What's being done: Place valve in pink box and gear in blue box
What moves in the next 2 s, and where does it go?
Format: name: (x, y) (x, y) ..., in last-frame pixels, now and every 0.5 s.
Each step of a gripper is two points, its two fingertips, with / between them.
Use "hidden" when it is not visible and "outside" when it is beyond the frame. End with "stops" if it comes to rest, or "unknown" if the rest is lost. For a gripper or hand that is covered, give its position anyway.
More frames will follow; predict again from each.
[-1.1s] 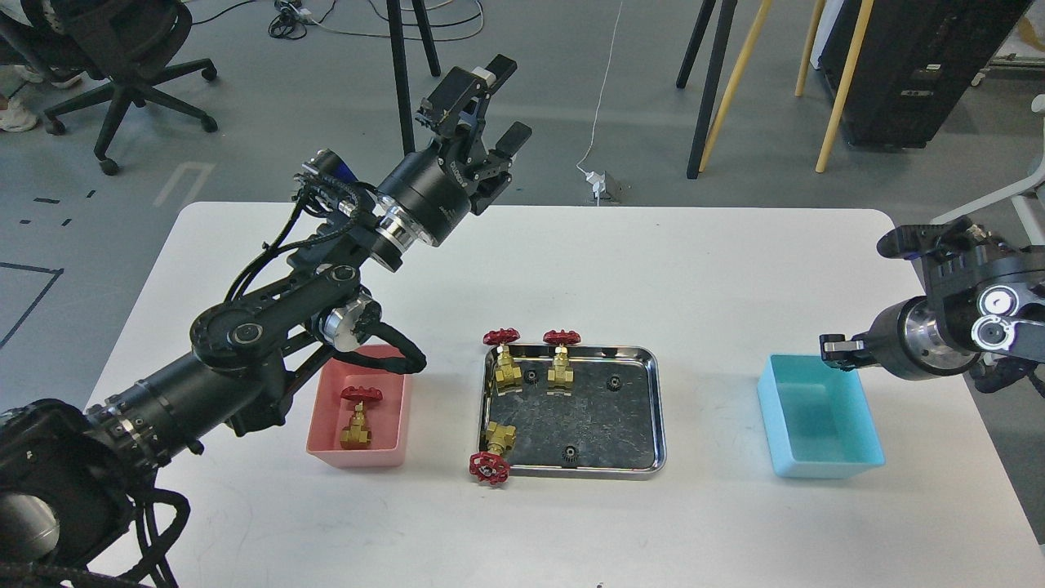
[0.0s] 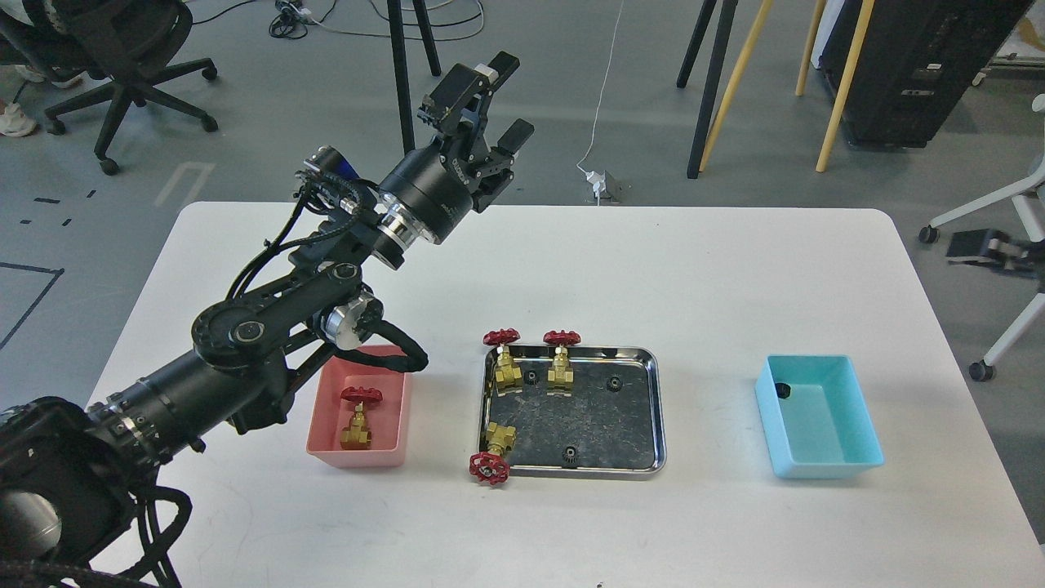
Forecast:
robot's left gripper: (510, 82)/(523, 142) (524, 75)/(536, 136) (531, 79)/(544, 140) (508, 68)/(526, 130) (372, 79)/(424, 144)
robot's right gripper: (958, 252)/(1039, 278) outside outside outside (932, 46)/(877, 127)

